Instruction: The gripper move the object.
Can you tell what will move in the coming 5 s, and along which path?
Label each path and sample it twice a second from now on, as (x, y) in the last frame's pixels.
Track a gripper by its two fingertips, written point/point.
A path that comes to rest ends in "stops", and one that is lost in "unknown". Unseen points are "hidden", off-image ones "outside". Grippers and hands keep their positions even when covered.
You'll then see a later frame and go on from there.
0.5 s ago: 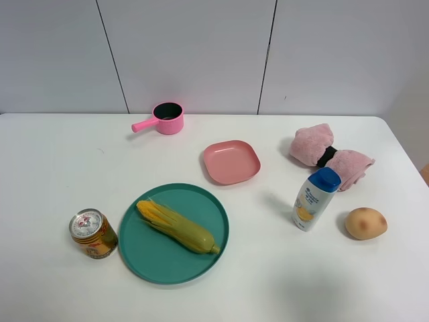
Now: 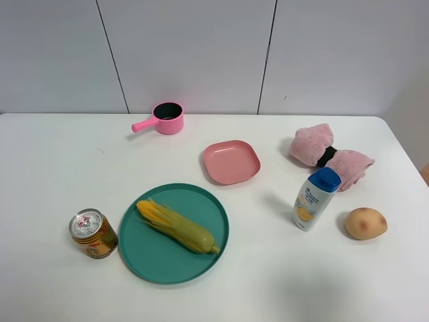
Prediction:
tan potato: (366, 223) (366, 223) (366, 223) (366, 223) (366, 223) (366, 223) (366, 223) (366, 223) (376, 222) (395, 137) (294, 81)
black robot gripper: outside outside outside outside outside (359, 201)/(416, 204) (351, 213)/(404, 214) (344, 225)/(393, 225) (368, 224)/(386, 220) (387, 138)/(403, 135) (288, 84)/(302, 79)

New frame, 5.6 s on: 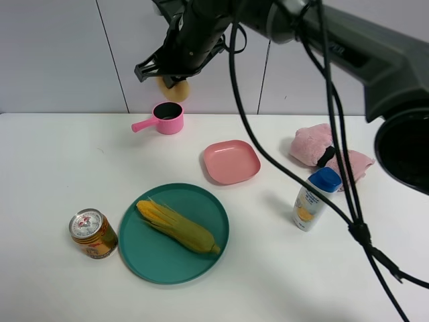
tan potato: (174, 87) (157, 122) (150, 150) (154, 160) stops
black robot gripper: (168, 88)/(180, 85) (152, 124)/(163, 120) (146, 153)/(156, 148) (145, 163)/(162, 154) (138, 160)/(169, 144) (142, 46)/(166, 35) outside outside outside outside outside

